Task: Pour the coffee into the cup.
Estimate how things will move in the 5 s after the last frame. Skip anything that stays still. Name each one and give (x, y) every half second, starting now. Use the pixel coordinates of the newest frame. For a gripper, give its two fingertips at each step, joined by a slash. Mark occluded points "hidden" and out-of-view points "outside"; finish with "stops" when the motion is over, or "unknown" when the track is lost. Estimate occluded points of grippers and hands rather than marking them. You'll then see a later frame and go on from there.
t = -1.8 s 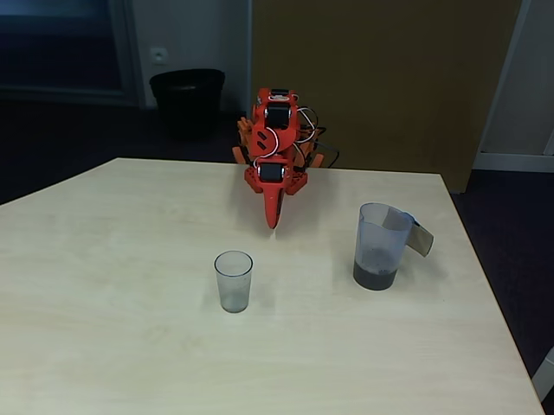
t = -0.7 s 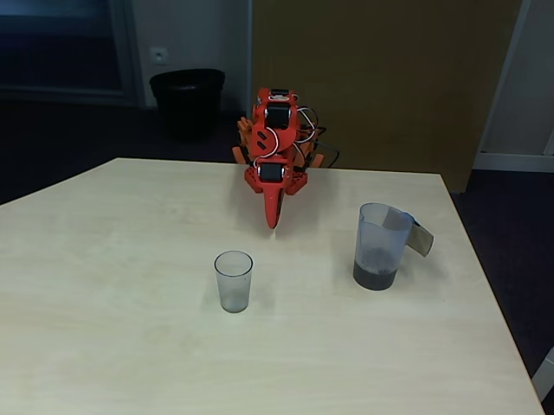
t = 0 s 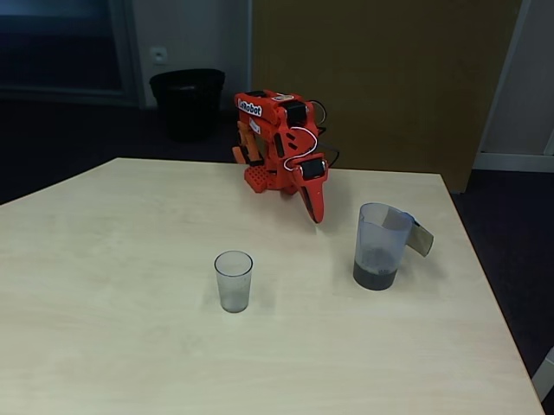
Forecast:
translucent plastic pitcher: (385, 243) (385, 243) (385, 243) (385, 243) (385, 243) (385, 243) (383, 246) (380, 252) (376, 258) (378, 264) (377, 266)
gripper: (316, 225)/(316, 225) (343, 217)/(343, 217) (363, 207)/(362, 208) (393, 194)/(384, 202) (398, 208)/(387, 216) (414, 208)/(403, 217) (424, 221)/(412, 230) (422, 231)/(410, 239) (424, 242)/(413, 249) (425, 252)/(416, 257) (417, 254)/(417, 254)

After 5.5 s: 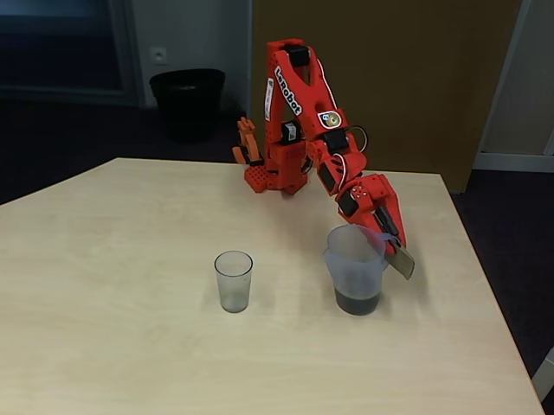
translucent plastic pitcher: (362, 265) (345, 260) (329, 256) (313, 249) (301, 254) (302, 256) stops
gripper: (404, 253)/(403, 253) (388, 251)/(387, 251) (372, 249)/(371, 249) (364, 232)/(363, 232) (345, 240)/(344, 241) (341, 235)/(340, 236) (332, 232)/(331, 232) (327, 230)/(327, 231) (330, 229)/(329, 229) (327, 228)/(327, 229) (321, 229)/(320, 230)

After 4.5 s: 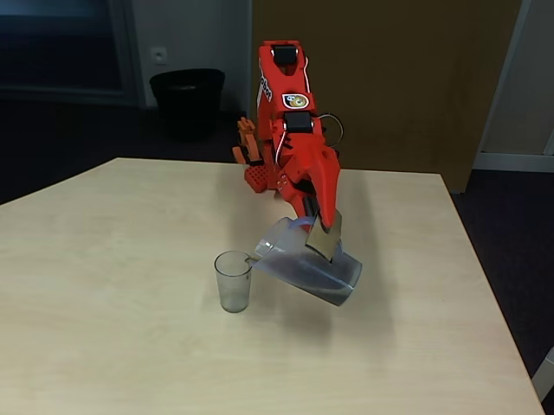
translucent plastic pitcher: (307, 259) (303, 259) (304, 257) (304, 255) (306, 251) (308, 248) (305, 248) (304, 247) (302, 248) (297, 251) (293, 255)
gripper: (327, 228)/(327, 229) (321, 229)/(320, 230) (313, 227)/(313, 228) (313, 226)/(313, 226) (314, 216)/(314, 217) (313, 217)/(313, 217) (309, 217)/(308, 218) (309, 215)/(308, 215) (308, 217)/(308, 218) (308, 217)/(308, 218) (312, 230)/(312, 230)

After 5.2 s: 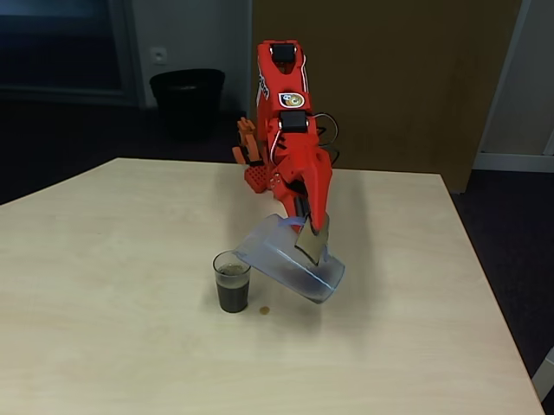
translucent plastic pitcher: (292, 257) (318, 287) (371, 314) (382, 315) stops
gripper: (318, 231)/(318, 231) (374, 273)/(373, 273) (425, 306)/(424, 306) (428, 307)/(419, 311) (406, 299)/(394, 304) (388, 265)/(386, 266) (355, 222)/(355, 222) (348, 211)/(348, 211) stops

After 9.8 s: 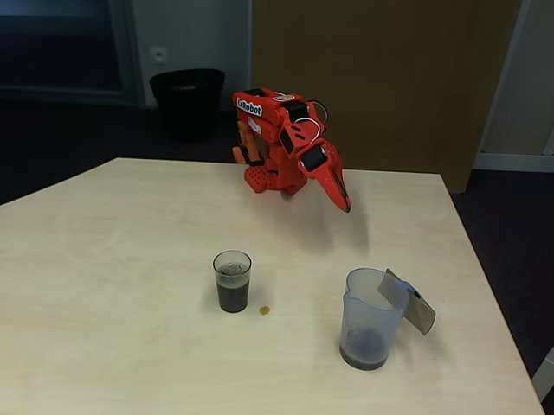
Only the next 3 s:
gripper: (349, 212)/(349, 212) (349, 212)/(349, 212) (349, 213)/(349, 213) (348, 214)/(348, 214) (345, 217)/(345, 217) (341, 218)/(341, 218) (324, 219)/(324, 219)

